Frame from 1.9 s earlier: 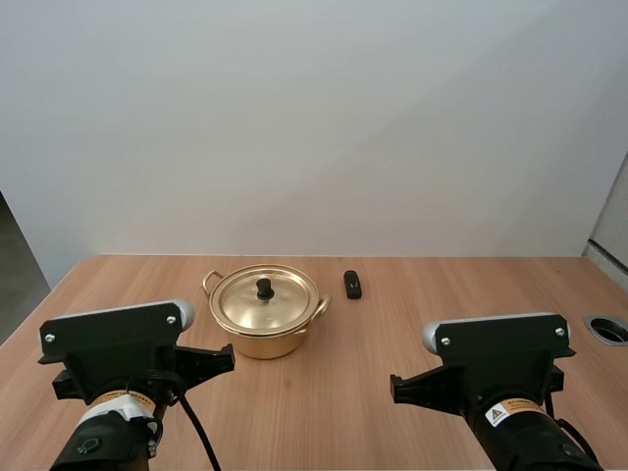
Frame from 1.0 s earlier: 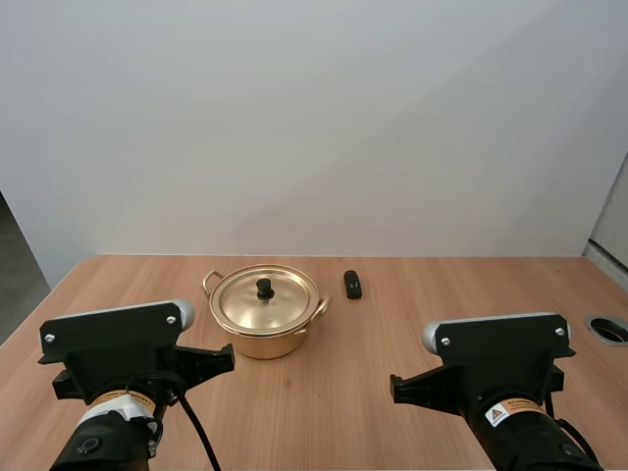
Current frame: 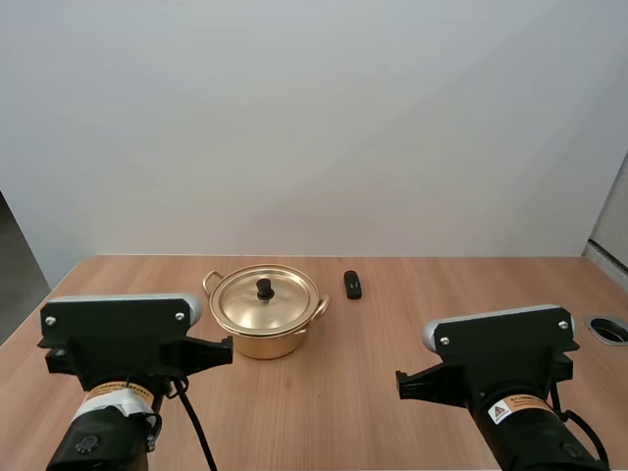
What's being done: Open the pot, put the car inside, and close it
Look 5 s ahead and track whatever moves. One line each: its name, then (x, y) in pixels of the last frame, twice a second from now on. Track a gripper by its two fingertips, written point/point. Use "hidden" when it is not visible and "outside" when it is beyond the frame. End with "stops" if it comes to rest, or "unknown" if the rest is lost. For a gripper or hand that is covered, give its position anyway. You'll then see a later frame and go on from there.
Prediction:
gold pot lid with black knob: (264, 297) (264, 297) (264, 297) (264, 297) (264, 297) (264, 297) (268, 238) (247, 134) (218, 88) stops
black toy car: (352, 285) (352, 285) (352, 285) (352, 285) (352, 285) (352, 285) (352, 285) (352, 285) (352, 282) (352, 270) (351, 257)
robot's left gripper: (163, 310)/(163, 310) (119, 184)/(119, 184) (162, 189)/(162, 189) (223, 190)/(262, 203) (249, 257)/(282, 264) (250, 278)/(280, 285) (263, 240)/(277, 243) (226, 102)/(245, 103) (201, 71)/(223, 71) stops
robot's right gripper: (458, 338)/(458, 338) (517, 192)/(517, 192) (451, 261)/(451, 261) (423, 268)/(423, 268) (430, 255)/(430, 255) (430, 255)/(430, 255) (424, 242)/(424, 242) (357, 211)/(384, 202) (350, 280)/(373, 274) (340, 298)/(360, 293) (345, 267)/(361, 262)

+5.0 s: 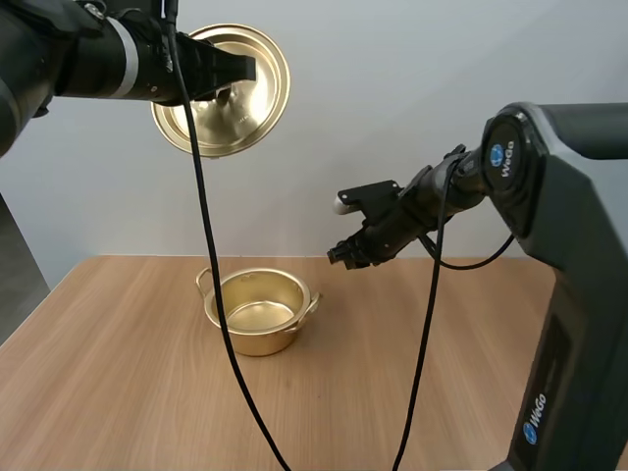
gold pot lid with black knob: (221, 90) (224, 89) (231, 116) (254, 231) (256, 258) (257, 285) (257, 295) stops
black toy car: (351, 257) (302, 295) (258, 325) (244, 320) hidden hidden hidden hidden hidden hidden hidden
robot's left gripper: (205, 73)/(226, 73) (206, 68)/(227, 68) (213, 84)/(234, 85) (248, 235)/(263, 237) (254, 273)/(268, 277) (249, 268)/(281, 280) (224, 179)/(270, 190) (188, 268)/(243, 274) (168, 328)/(229, 334) (135, 333)/(199, 334) (163, 333)/(163, 333)
robot's right gripper: (345, 267)/(361, 262) (260, 266)/(275, 258) (294, 272)/(297, 270) (391, 233)/(391, 233) (397, 230)/(397, 230) (396, 229)/(396, 229) (387, 217)/(387, 217) (407, 223)/(407, 223) (440, 305)/(440, 305) (436, 357)/(436, 357) (445, 348)/(445, 348)

